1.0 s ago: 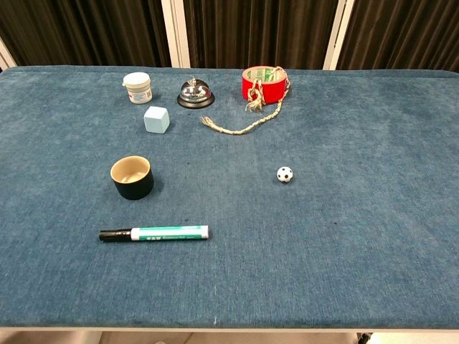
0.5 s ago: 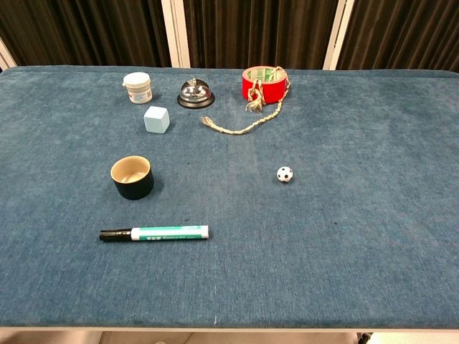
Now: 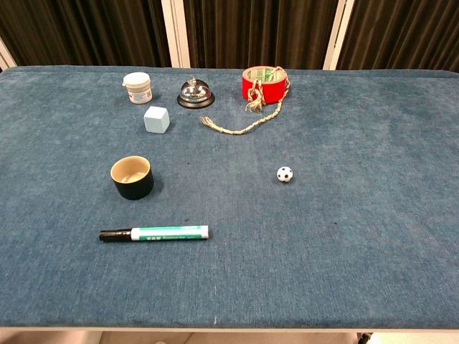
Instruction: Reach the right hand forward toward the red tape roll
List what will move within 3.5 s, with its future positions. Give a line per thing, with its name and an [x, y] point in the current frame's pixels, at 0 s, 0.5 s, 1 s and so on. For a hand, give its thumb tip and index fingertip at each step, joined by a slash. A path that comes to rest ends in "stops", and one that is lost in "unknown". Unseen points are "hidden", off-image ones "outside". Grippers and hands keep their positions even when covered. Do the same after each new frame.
small black-and-white soccer ball: [285, 174] [285, 174] [285, 174] [285, 174] [285, 174] [284, 173] [281, 170] [277, 126]
five-fingered robot hand: outside [422, 176]/[402, 128] [333, 186]/[312, 144] [308, 183]/[295, 153] [291, 182]/[282, 160] [285, 179]/[281, 165] [281, 177]/[278, 163] [279, 135]/[274, 118]

